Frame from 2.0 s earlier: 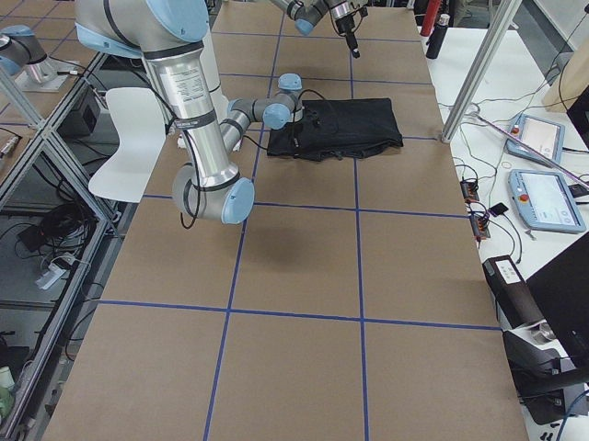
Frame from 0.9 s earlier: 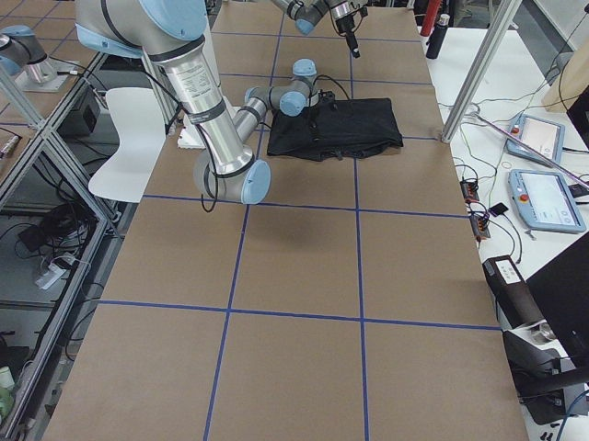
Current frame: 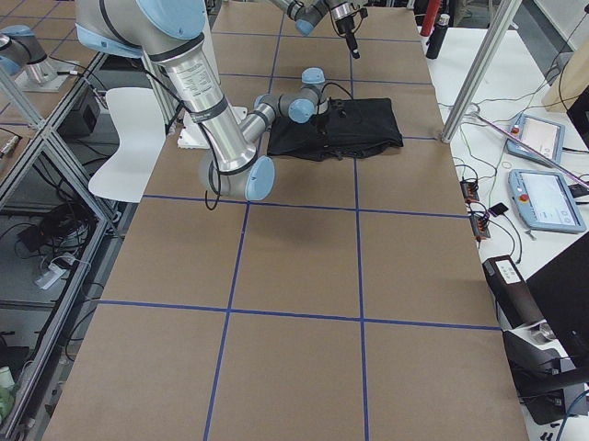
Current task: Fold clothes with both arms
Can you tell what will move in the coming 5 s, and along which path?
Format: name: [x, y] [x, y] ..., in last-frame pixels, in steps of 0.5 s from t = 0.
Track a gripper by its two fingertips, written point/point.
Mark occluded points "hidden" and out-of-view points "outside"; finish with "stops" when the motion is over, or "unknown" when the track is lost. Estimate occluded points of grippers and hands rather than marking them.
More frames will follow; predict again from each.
robot's right gripper: [321, 135]/[325, 149] [326, 139]/[330, 153] [332, 148]/[336, 162] [340, 152]/[345, 166] [348, 135]/[354, 150] [361, 134]/[366, 148] [366, 135]/[372, 149] [369, 137]/[375, 151] [370, 137]/[377, 151] [373, 141]/[379, 155] [377, 148]/[383, 162]

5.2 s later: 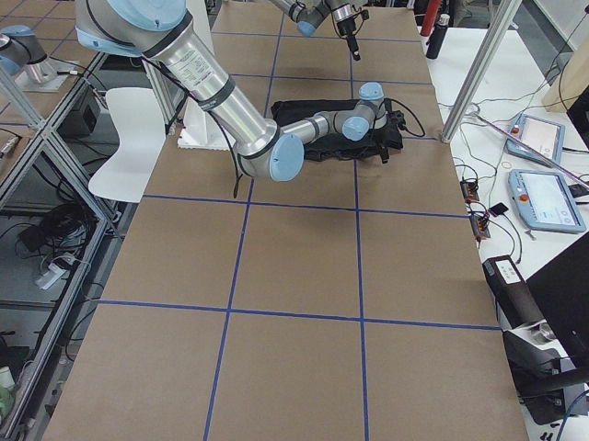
robot's left gripper: [356, 60]/[358, 61] [353, 57]/[355, 57] [336, 56]/[341, 53] [318, 61]/[324, 57] [299, 76]/[305, 73] [285, 92]/[291, 90] [286, 103]/[292, 103] [286, 104]/[291, 104] [281, 106]/[286, 106] stops
robot's right gripper: [378, 147]/[384, 162] [379, 134]/[385, 150] [365, 121]/[369, 139] [341, 115]/[340, 135] [318, 113]/[314, 133] [310, 112]/[305, 132] stops

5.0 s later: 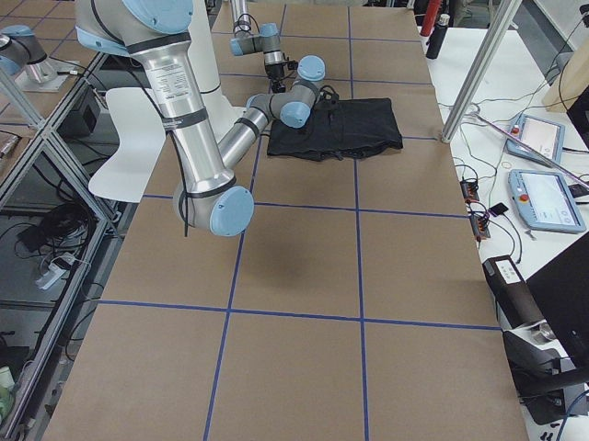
robot's right gripper: [308, 113]/[303, 133] [292, 116]/[284, 134] [280, 130]/[272, 146] [282, 136]/[275, 151] [284, 137]/[277, 152] [282, 138]/[275, 153] [279, 140]/[272, 155] [279, 141]/[271, 155] [277, 144]/[273, 154] [277, 143]/[273, 152] [277, 145]/[277, 145]

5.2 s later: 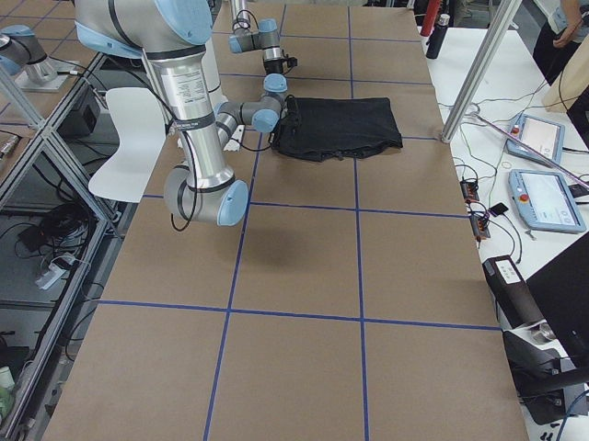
robot's right gripper: [277, 145]/[277, 145] [275, 145]/[275, 145] [264, 139]/[264, 140] [263, 140]/[263, 140] [271, 144]/[270, 146] [275, 137]/[268, 150] [273, 136]/[265, 151] [272, 137]/[264, 150] [270, 139]/[263, 151] [269, 141]/[264, 150] [269, 145]/[269, 145]

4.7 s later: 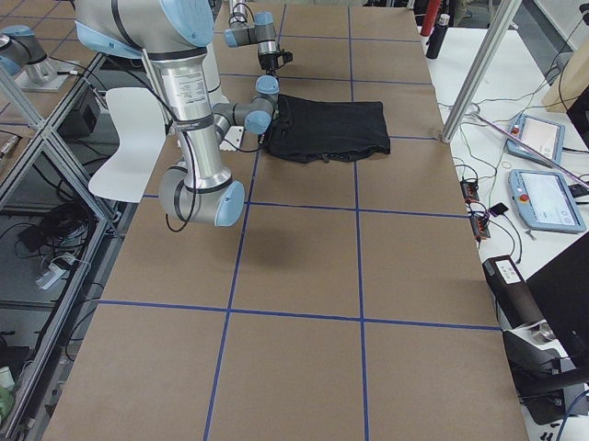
black garment: [324, 129] [325, 129] [326, 129] [322, 129] [318, 130] [316, 130] [314, 130] [317, 130] [328, 129] [339, 128] [345, 128]
robot's left gripper: [274, 101]/[275, 101] [274, 101]/[275, 101] [274, 100]/[274, 100] [274, 100]/[274, 100] [266, 101]/[266, 101] [260, 98]/[260, 98] [265, 92]/[265, 92] [301, 84]/[301, 84] [343, 86]/[344, 86] [359, 91]/[360, 91] [362, 94]/[365, 94]
robot's right gripper: [268, 145]/[267, 147] [269, 142]/[269, 143] [268, 138]/[268, 139] [265, 140]/[264, 140] [254, 138]/[254, 139] [248, 134]/[248, 134] [265, 131]/[264, 131] [300, 125]/[300, 125] [335, 129]/[335, 130] [358, 139]/[358, 139] [363, 136]/[363, 138]

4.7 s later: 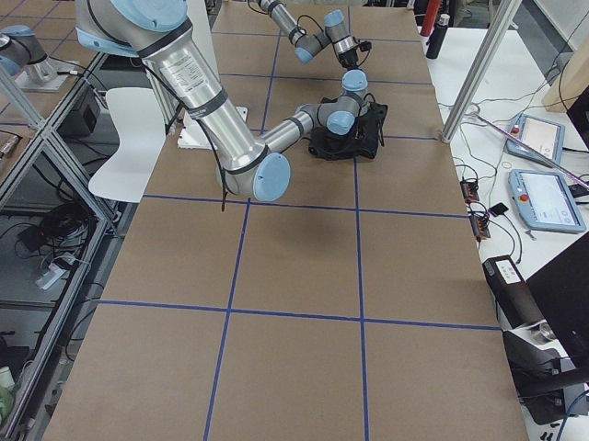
robot's left gripper: [361, 93]/[362, 93] [364, 92]/[369, 91] [366, 83]/[374, 82] [369, 62]/[374, 63] [384, 25]/[383, 33] [383, 8]/[379, 18] [375, 5]/[371, 16] outside/[361, 4] outside/[347, 4] outside/[340, 2] outside/[334, 1]
robot's right gripper: [361, 138]/[361, 138] [367, 130]/[364, 140] [371, 121]/[366, 139] [383, 132]/[380, 150] [391, 170]/[396, 187] [387, 189]/[394, 208] [380, 214]/[386, 236] [358, 240]/[361, 267] [331, 250]/[329, 280] [320, 255]/[317, 287] [307, 270]/[306, 303]

